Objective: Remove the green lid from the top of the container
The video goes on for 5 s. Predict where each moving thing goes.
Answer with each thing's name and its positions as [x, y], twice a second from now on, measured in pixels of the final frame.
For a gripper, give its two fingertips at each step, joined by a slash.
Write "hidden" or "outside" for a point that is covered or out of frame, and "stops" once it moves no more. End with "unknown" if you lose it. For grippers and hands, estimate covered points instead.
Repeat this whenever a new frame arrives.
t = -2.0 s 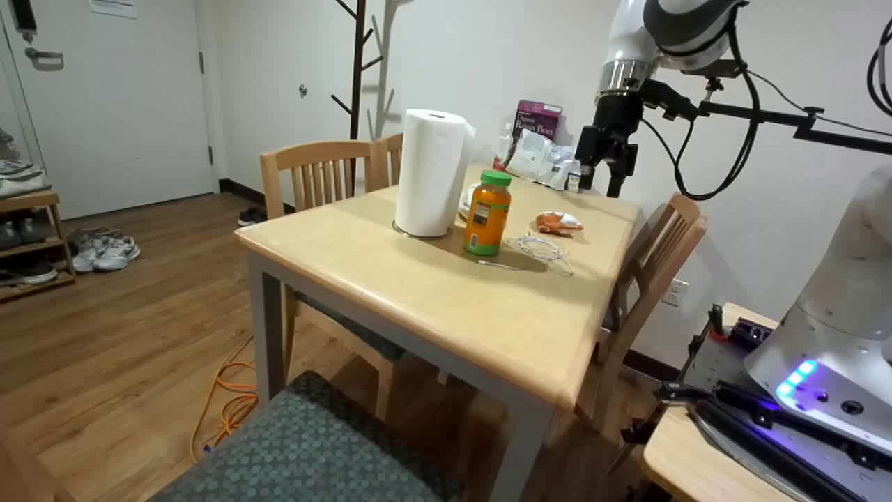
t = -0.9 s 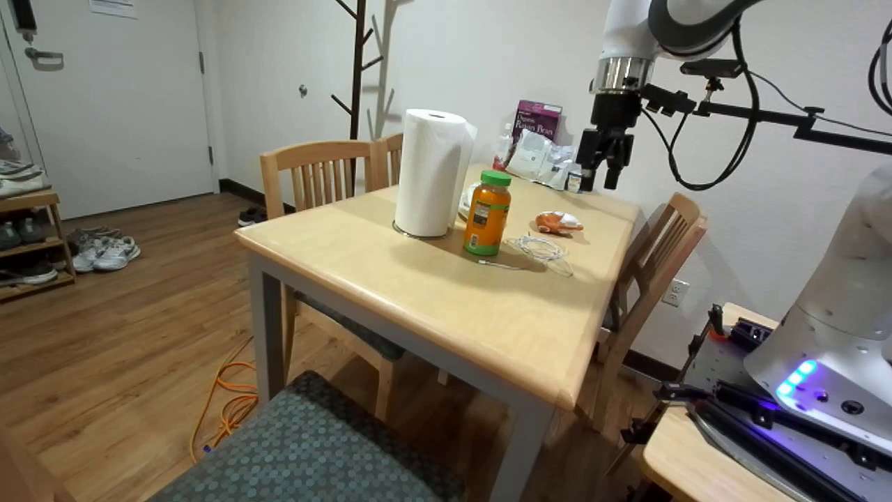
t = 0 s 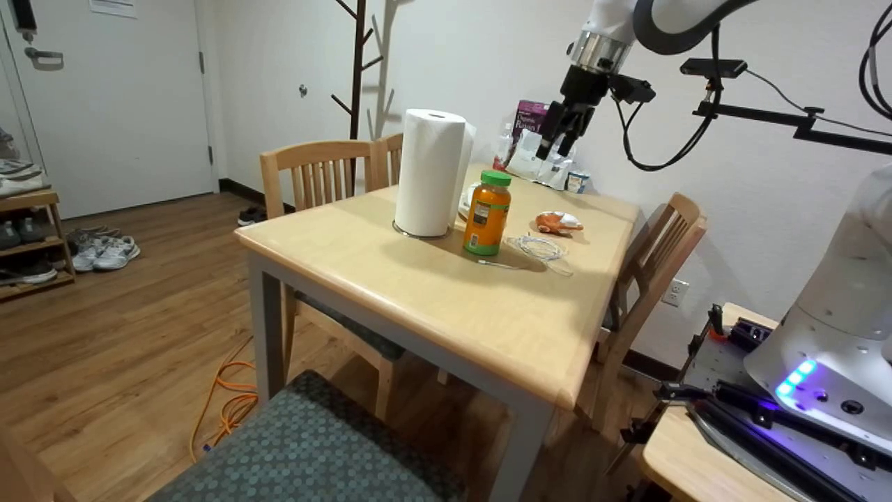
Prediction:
gripper: [562, 156]/[542, 159] [543, 150]/[521, 151] [537, 156]/[515, 158] [524, 167]/[503, 169] [517, 171]/[499, 176] [506, 170]/[490, 176] [501, 165]/[484, 171] [500, 169]/[483, 174] stops

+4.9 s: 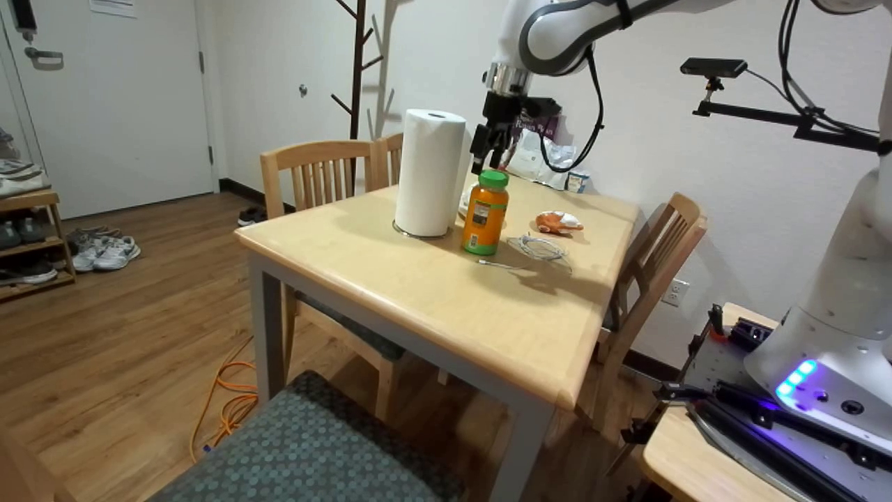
green lid: [493, 179] [493, 179] [493, 179] [493, 179] [493, 179] [495, 179] [489, 163] [484, 179] [472, 223] [463, 260] [465, 282]
gripper: [493, 168]/[477, 174] [496, 166]/[479, 172] [501, 171]/[486, 176] [505, 172]/[487, 178] [505, 175]/[489, 181] [503, 177]/[490, 182] [498, 162]/[484, 166] [492, 177]/[480, 184] [481, 220]/[470, 230] [470, 256]/[460, 266] [471, 277]/[464, 288]

